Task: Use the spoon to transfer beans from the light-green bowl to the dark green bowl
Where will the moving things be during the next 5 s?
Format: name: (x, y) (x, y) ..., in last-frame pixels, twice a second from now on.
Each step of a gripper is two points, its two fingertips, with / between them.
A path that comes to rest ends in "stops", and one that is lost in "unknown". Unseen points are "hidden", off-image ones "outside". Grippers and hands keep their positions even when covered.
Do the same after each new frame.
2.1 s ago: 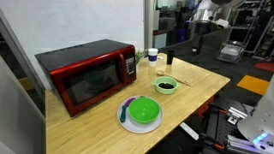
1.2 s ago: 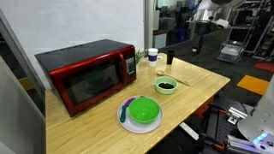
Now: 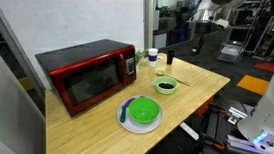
gripper: (197, 54)/(194, 56) (197, 54)/(194, 56) (197, 54)/(193, 56) (194, 52)/(190, 53) (187, 57)/(182, 60) (184, 59)/(179, 62) (184, 60)/(179, 64) (182, 65)/(177, 69) (180, 72)/(176, 77) (179, 73)/(175, 78) (178, 73)/(173, 78)

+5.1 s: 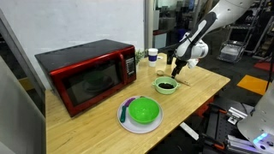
wooden spoon: (173, 78) (173, 78) (173, 78) (174, 78) (178, 75) (187, 69) (196, 59) (197, 49) (193, 50) (188, 54) (184, 57)
gripper: (177, 73)/(173, 78) (177, 75)/(173, 80) (176, 77)/(174, 80) (175, 78)/(174, 79) (180, 76)/(179, 77) (187, 70)/(186, 71) (196, 59)/(196, 61) (198, 48)/(199, 49) (191, 47)/(193, 49) (186, 52)/(188, 54) (182, 58)/(184, 60)

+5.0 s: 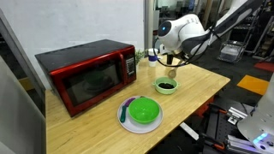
wooden spoon: (184, 57) (182, 58) (179, 56) (178, 48) (184, 32) (188, 25) (189, 23) stops
gripper: (182, 58)/(184, 60) (179, 60)/(181, 62) (175, 59)/(178, 60) (173, 54)/(176, 55) (181, 34)/(185, 34) (185, 27)/(188, 28) stops

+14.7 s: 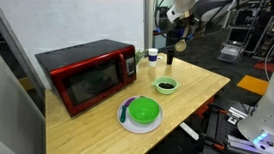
wooden spoon: (189, 22) (189, 22) (189, 22) (189, 22) (189, 22) (189, 22) (188, 23) (181, 26) (172, 33) (168, 41) (165, 47)
gripper: (186, 26)/(189, 27) (186, 26)/(189, 27) (186, 26)/(189, 27) (186, 26)/(189, 27) (186, 26)/(189, 27) (186, 26)/(189, 27) (185, 26)/(189, 27) (179, 26)/(183, 26) (170, 34)/(173, 34) (166, 41)/(169, 41) (163, 48)/(166, 47)

